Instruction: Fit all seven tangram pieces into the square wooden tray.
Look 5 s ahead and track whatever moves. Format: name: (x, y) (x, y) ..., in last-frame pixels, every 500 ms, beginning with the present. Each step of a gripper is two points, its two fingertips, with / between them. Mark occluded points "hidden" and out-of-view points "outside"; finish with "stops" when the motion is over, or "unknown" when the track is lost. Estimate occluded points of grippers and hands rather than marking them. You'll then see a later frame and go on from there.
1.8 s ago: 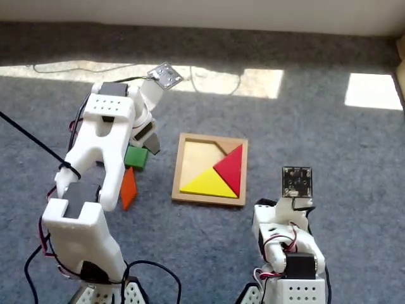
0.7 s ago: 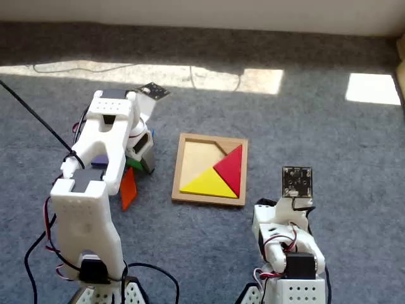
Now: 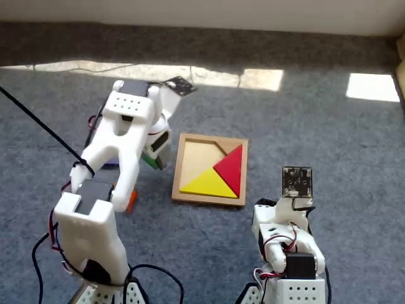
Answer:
green square piece: (148, 156) hidden hidden (208, 155) (210, 155) (216, 155) stops
left gripper: (142, 151)/(161, 169) (188, 147)/(202, 160) (201, 146)/(215, 158) (196, 139)/(210, 151) (190, 148)/(196, 154) (197, 150)/(203, 155) (187, 144)/(194, 150) (154, 137)/(167, 142) (132, 136)/(153, 142) (133, 135)/(152, 144) (134, 135)/(150, 146)

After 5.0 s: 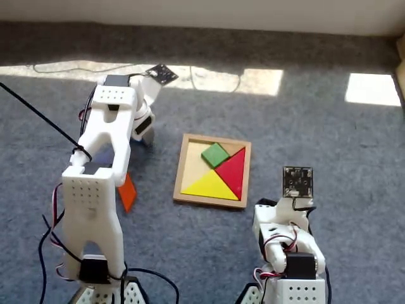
small blue triangle piece: (142, 139) (144, 140) (161, 145) (188, 160) (195, 166) (198, 169) (200, 169) (202, 169) (205, 169) stops
left gripper: (134, 135)/(150, 146) (140, 137)/(154, 149) (160, 142)/(173, 153) (187, 155)/(199, 166) (195, 157)/(208, 167) (198, 156)/(211, 165) (196, 159)/(207, 167) (195, 163)/(203, 168) (200, 165)/(208, 170) (205, 163)/(213, 168) (162, 150)/(171, 153)

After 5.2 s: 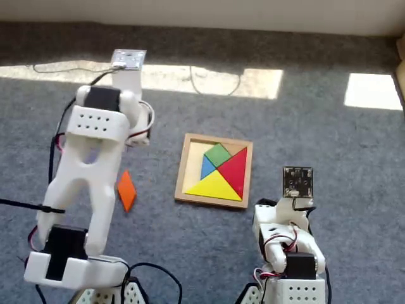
orange parallelogram piece: (127, 191) (127, 191) (127, 191) (127, 191) (130, 191) (145, 175) (177, 166) (192, 169) (194, 170) stops
left gripper: (132, 143)/(142, 145) (101, 161)/(113, 168) (101, 181)/(138, 181) (115, 193)/(150, 193) (121, 190)/(144, 191) (137, 176)/(155, 179) (170, 168)/(186, 173) (185, 169)/(206, 175) (184, 163)/(202, 168) (186, 165)/(197, 169) (185, 170)/(194, 173)

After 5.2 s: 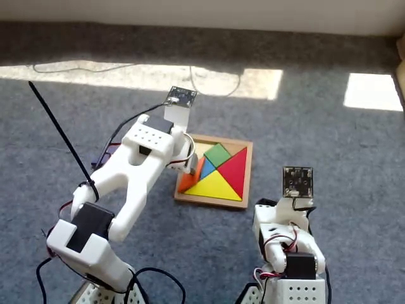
left gripper: (185, 171)/(193, 174) (187, 169)/(196, 172) (189, 176)/(197, 179) (189, 181)/(198, 184) (184, 173)/(193, 176) (185, 180)/(194, 183) (161, 171)/(171, 173) (120, 160)/(139, 166) (105, 155)/(127, 166) (102, 153)/(122, 166) (101, 158)/(121, 172)

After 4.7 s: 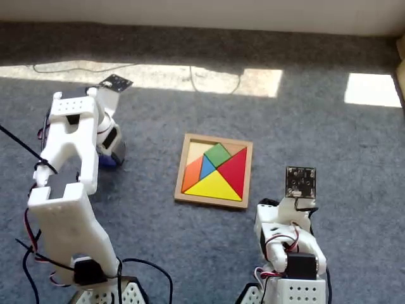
purple triangle piece: (108, 157) (108, 157) (108, 156) (106, 154) (109, 148) (151, 148) hidden (199, 167) (196, 162) (194, 157) (194, 154)
left gripper: (101, 153)/(120, 165) (101, 162)/(122, 176) (102, 155)/(123, 167) (102, 150)/(117, 160) (107, 145)/(118, 154) (150, 146)/(160, 155) (190, 152)/(200, 162) (200, 159)/(210, 168) (198, 154)/(212, 164) (195, 150)/(210, 160) (193, 151)/(204, 160)

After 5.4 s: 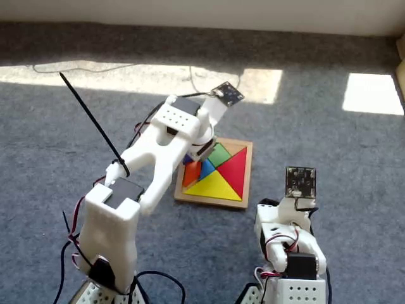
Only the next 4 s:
left gripper: (191, 153)/(200, 161) (192, 150)/(202, 158) (188, 155)/(198, 163) (183, 166)/(193, 174) (184, 179)/(193, 187) (180, 178)/(188, 183) (169, 185)/(176, 190) (150, 191)/(158, 194) (129, 194)/(137, 197)
right gripper: (270, 203)/(262, 203) (270, 203)/(262, 203) (270, 203)/(262, 203) (270, 203)/(262, 203) (270, 203)/(262, 203) (270, 203)/(262, 203) (270, 203)/(262, 203) (270, 206)/(262, 206) (270, 213)/(262, 212)

